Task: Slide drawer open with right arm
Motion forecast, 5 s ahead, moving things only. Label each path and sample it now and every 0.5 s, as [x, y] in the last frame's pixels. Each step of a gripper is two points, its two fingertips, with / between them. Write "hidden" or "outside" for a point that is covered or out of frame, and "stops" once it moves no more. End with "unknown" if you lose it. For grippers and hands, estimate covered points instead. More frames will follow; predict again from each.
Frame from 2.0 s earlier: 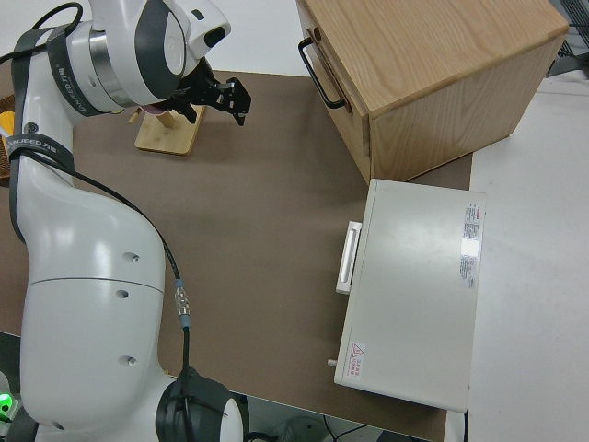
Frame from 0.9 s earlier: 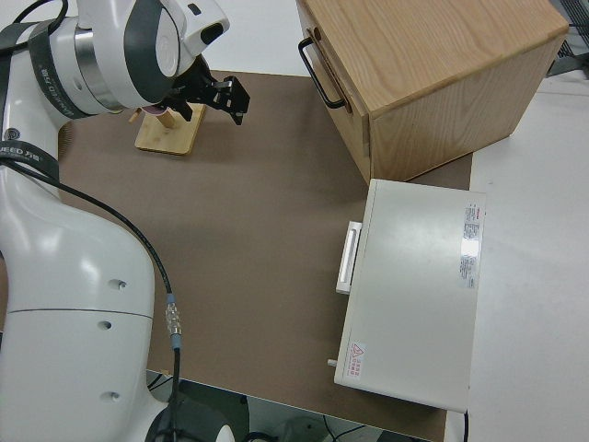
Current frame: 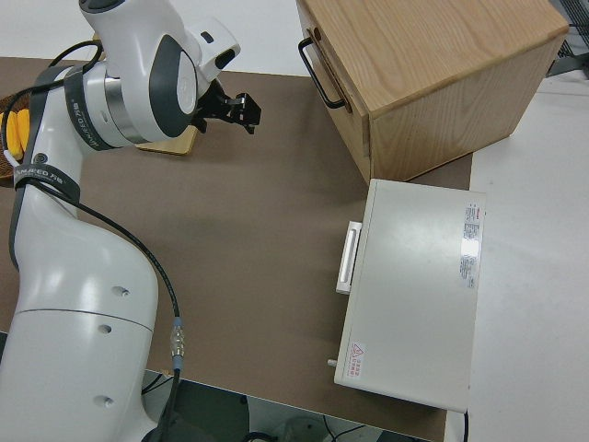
wooden drawer with black handle: [388, 52] [388, 52] [388, 52] [388, 52] [388, 52] [388, 52] [388, 52] [388, 52] [388, 52] [388, 52] [368, 61]
black two-finger gripper: [251, 132]/[202, 130] [262, 113]/[225, 126] [274, 95]/[248, 123] [279, 87]/[264, 121] [281, 86]/[275, 121] [283, 86]/[286, 121] [294, 73]/[300, 109] [305, 60]/[314, 96] [314, 57]/[321, 85] [320, 61]/[323, 74] [300, 72]/[302, 80]

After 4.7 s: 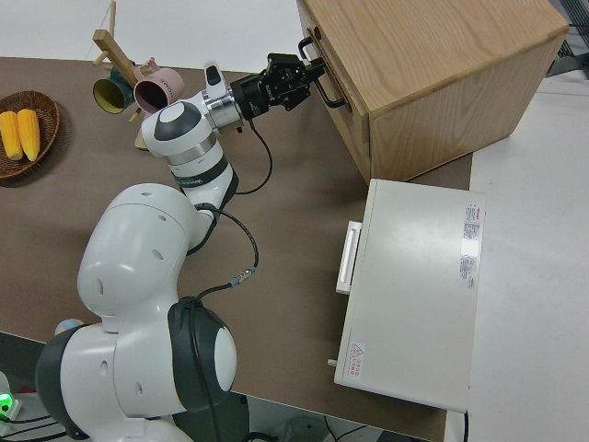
wooden drawer with black handle: [388, 52] [357, 66] [326, 80] [304, 90] [287, 99] [274, 105] stops
small green box: hidden hidden [287, 115] [276, 120] [258, 129] [243, 136] stops
black two-finger gripper: [322, 63]/[324, 71] [289, 76]/[291, 85] [255, 90]/[257, 99] [231, 101]/[233, 109] [211, 109]/[214, 118] [193, 117]/[196, 126] [175, 121]/[182, 137] [158, 124]/[168, 148] [156, 141]/[151, 160] [171, 150]/[146, 157] [202, 148]/[163, 145]

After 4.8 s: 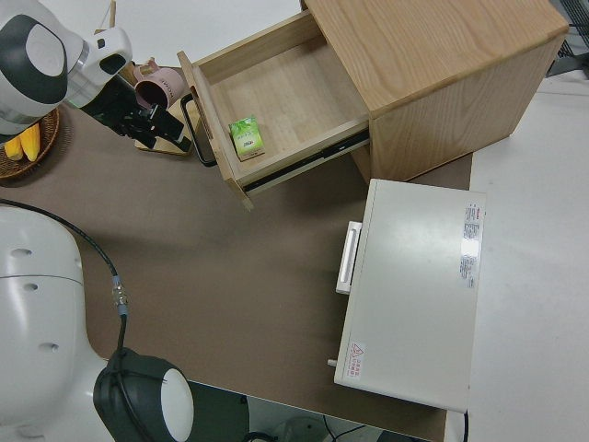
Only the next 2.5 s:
black two-finger gripper: [188, 147]/[151, 146] [224, 149]/[182, 145] [260, 151]/[213, 144] [289, 153]/[238, 143] stops

